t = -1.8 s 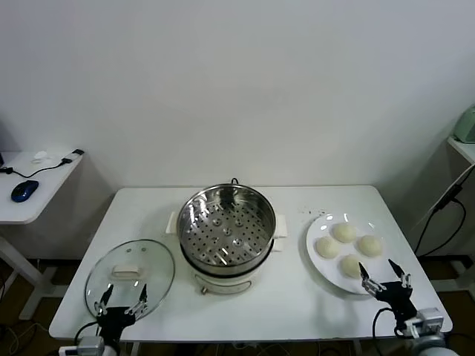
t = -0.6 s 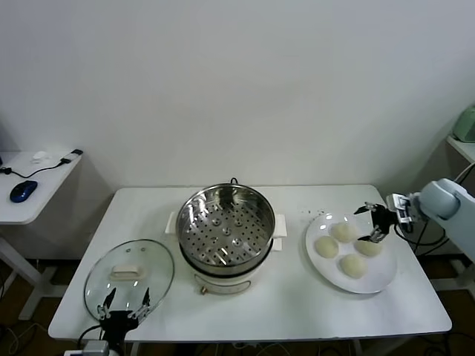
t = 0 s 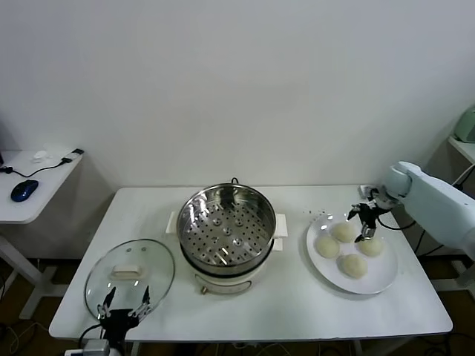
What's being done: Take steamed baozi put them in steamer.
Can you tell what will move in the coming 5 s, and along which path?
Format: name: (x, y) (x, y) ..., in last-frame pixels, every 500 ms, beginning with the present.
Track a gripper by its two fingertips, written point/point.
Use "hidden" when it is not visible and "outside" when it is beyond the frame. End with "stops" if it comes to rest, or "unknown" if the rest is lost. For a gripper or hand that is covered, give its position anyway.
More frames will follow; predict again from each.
white baozi: (344, 232) (343, 232) (342, 227) (328, 203) (276, 190) (241, 201) (231, 207) (227, 210) stops
robot's right gripper: (349, 222)/(355, 244) (345, 220)/(350, 242) (343, 222)/(347, 240) (319, 180)/(327, 198) (244, 186)/(266, 199) (226, 202)/(249, 207) (218, 207)/(240, 212) (219, 198)/(246, 205) (286, 169)/(308, 187) (329, 216)/(340, 240) (327, 232)/(332, 256)

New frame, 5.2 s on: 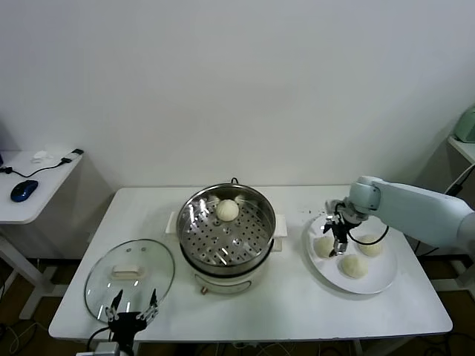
white baozi: (325, 247) (327, 247) (323, 225) (268, 202) (218, 215) (201, 228) stops
robot's left gripper: (122, 290)/(154, 289) (122, 290)/(154, 289) (124, 287)/(156, 286) (124, 281)/(157, 281) (128, 282)/(160, 281) (129, 282)/(160, 281) (129, 280)/(160, 280) (127, 282)/(159, 281) (121, 285)/(153, 285) stops
robot's right gripper: (326, 235)/(331, 259) (328, 237)/(332, 257) (317, 205)/(322, 225) (246, 191)/(250, 214) (212, 212)/(214, 235) (202, 218)/(203, 241) (218, 203)/(223, 228) (316, 199)/(326, 225) (358, 241)/(368, 267) (357, 250)/(364, 276) (356, 256)/(362, 279)

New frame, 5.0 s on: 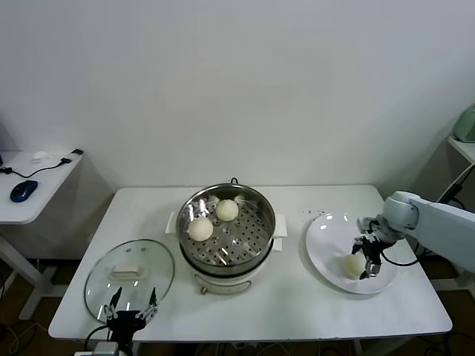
white baozi: (354, 266) (335, 232) (316, 198) (251, 218) (226, 249) stops
robot's right gripper: (356, 256)/(362, 279) (353, 246)/(359, 265) (303, 183)/(315, 203) (237, 217)/(261, 228) (215, 244)/(238, 250) (213, 240)/(243, 247) (291, 187)/(315, 205) (375, 212)/(390, 236) (380, 229)/(390, 252) (370, 231)/(377, 254) (368, 237)/(375, 255)

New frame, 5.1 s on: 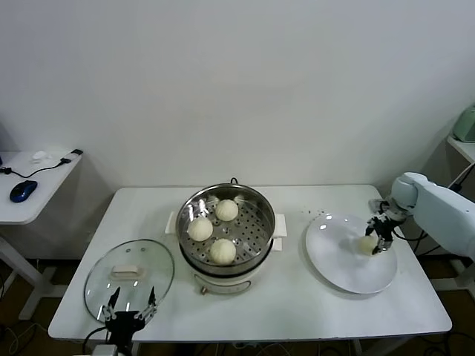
white baozi: (368, 245) (352, 214) (278, 191) (250, 216) (249, 228) stops
robot's left gripper: (120, 287)/(153, 286) (120, 283)/(153, 282) (120, 278)/(153, 277) (120, 279)/(153, 278) (120, 279)/(154, 278) (117, 279)/(150, 277) (112, 271)/(146, 269) (103, 263)/(138, 261) (89, 260)/(127, 261) (87, 263)/(115, 273) (105, 268)/(121, 281)
robot's right gripper: (369, 237)/(375, 254) (346, 201)/(353, 218) (274, 185)/(279, 205) (251, 212)/(254, 231) (250, 218)/(253, 239) (238, 196)/(238, 223) (268, 126)/(252, 147) (344, 149)/(320, 161) (369, 230)/(343, 236) (373, 259)/(346, 260) (376, 267)/(349, 267)

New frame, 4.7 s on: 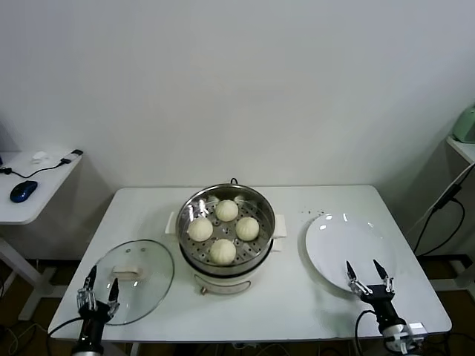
glass lid with white handle: (129, 281) (129, 281) (129, 281) (129, 281) (131, 265) (134, 244) (137, 224) (196, 222) (224, 223) (228, 225) (226, 225)
robot's left gripper: (95, 266)/(117, 277) (107, 264)/(121, 278) (114, 254)/(126, 269) (117, 258)/(123, 267) (113, 256)/(114, 258) (86, 227)/(88, 228) (119, 199)/(120, 201) (184, 195)/(185, 197) (218, 195)/(218, 197) (219, 200)/(219, 202) (219, 201)/(220, 202)
robot's right gripper: (373, 263)/(346, 264) (379, 269)/(352, 269) (383, 273)/(354, 273) (382, 274)/(354, 274) (382, 273)/(354, 273) (386, 269)/(357, 269) (384, 269)/(354, 269) (379, 268)/(349, 269) stops

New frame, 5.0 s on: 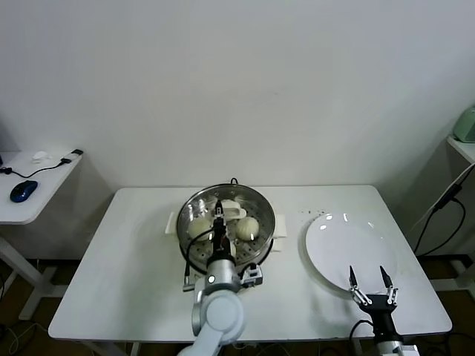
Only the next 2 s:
robot's left gripper: (219, 201)/(220, 202) (216, 197)/(218, 204) (215, 194)/(222, 213) (180, 193)/(204, 211) (116, 223)/(150, 228)

